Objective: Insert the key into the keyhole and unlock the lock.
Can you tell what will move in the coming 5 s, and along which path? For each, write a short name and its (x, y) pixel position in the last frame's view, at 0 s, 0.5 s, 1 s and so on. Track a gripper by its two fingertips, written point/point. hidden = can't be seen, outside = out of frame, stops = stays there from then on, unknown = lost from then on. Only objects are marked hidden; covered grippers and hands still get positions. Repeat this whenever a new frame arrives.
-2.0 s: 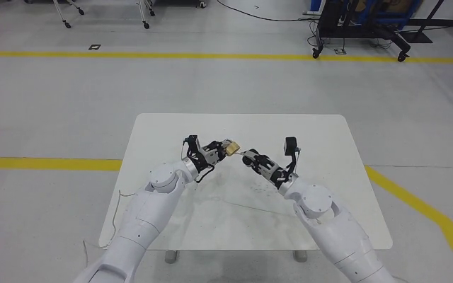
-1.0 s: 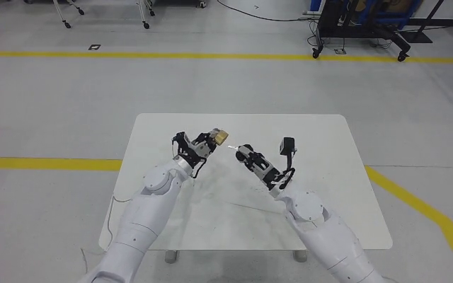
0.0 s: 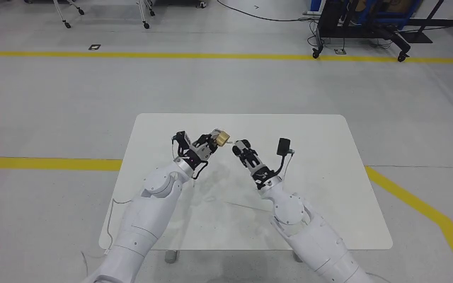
small silver key: (234, 143) (236, 142) (236, 142) (235, 144) (231, 148) (227, 150) (229, 149) (233, 146) stops
robot's right gripper: (237, 141)/(237, 141) (241, 139)/(241, 139) (240, 139)/(240, 139) (238, 141)/(238, 141) (234, 145)/(234, 145) (229, 149)/(230, 149) (226, 151)/(227, 151) (234, 146)/(234, 146) (235, 146)/(235, 146) (235, 146)/(236, 146) (232, 151)/(232, 151)

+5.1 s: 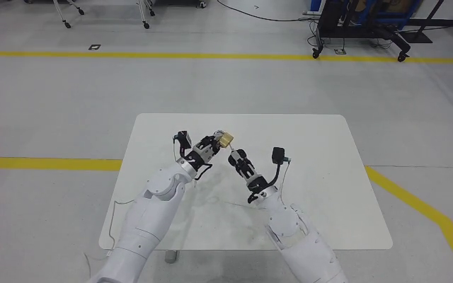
brass padlock: (224, 139) (227, 144) (230, 149) (231, 151) (231, 153) (233, 156) (235, 159) (238, 166) (238, 164) (236, 159) (234, 149)
small silver key: (232, 150) (235, 155) (237, 161) (237, 165) (236, 168) (235, 169) (237, 172) (242, 175) (242, 173) (240, 170) (239, 157)
robot's left gripper: (225, 132)/(225, 132) (229, 134)/(229, 134) (231, 140)/(231, 140) (235, 145)/(235, 145) (234, 146)/(234, 146) (236, 148)/(236, 148) (238, 153)/(238, 153) (241, 159)/(241, 159) (243, 164)/(243, 163) (240, 151)/(240, 151) (232, 139)/(232, 139)
robot's right gripper: (233, 151)/(233, 151) (226, 158)/(226, 158) (235, 166)/(235, 166) (234, 168)/(234, 168) (235, 172)/(236, 172) (234, 172)/(234, 172) (236, 174)/(236, 174) (242, 180)/(242, 180) (244, 176)/(244, 176) (240, 172)/(254, 175) (240, 173)/(256, 176)

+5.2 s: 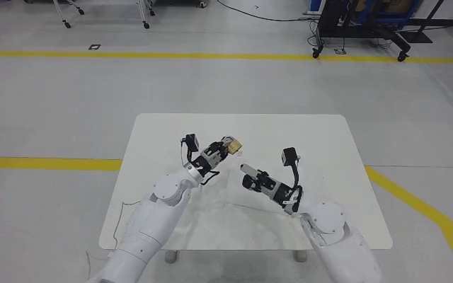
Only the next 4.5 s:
brass padlock: (233, 145) (230, 142) (232, 144) (233, 145) (234, 147) (236, 150) (235, 155) (242, 165) (249, 176) (253, 182)
small silver key: (239, 152) (236, 150) (238, 152) (238, 155) (238, 158) (239, 160) (234, 166) (242, 176) (250, 186) (255, 192)
robot's left gripper: (233, 138)/(233, 138) (230, 134)/(230, 134) (233, 136)/(233, 136) (234, 137)/(234, 137) (237, 139)/(237, 139) (239, 140)/(239, 140) (240, 143)/(240, 143) (253, 163)/(253, 163) (242, 171)/(258, 169) (206, 121)/(237, 135)
robot's right gripper: (243, 166)/(246, 178) (243, 155)/(242, 163) (241, 151)/(242, 158) (239, 154)/(239, 154) (237, 157)/(237, 157) (245, 157)/(244, 157) (267, 148)/(255, 167) (336, 135)/(307, 160) (336, 135)/(307, 160) (380, 119)/(336, 138)

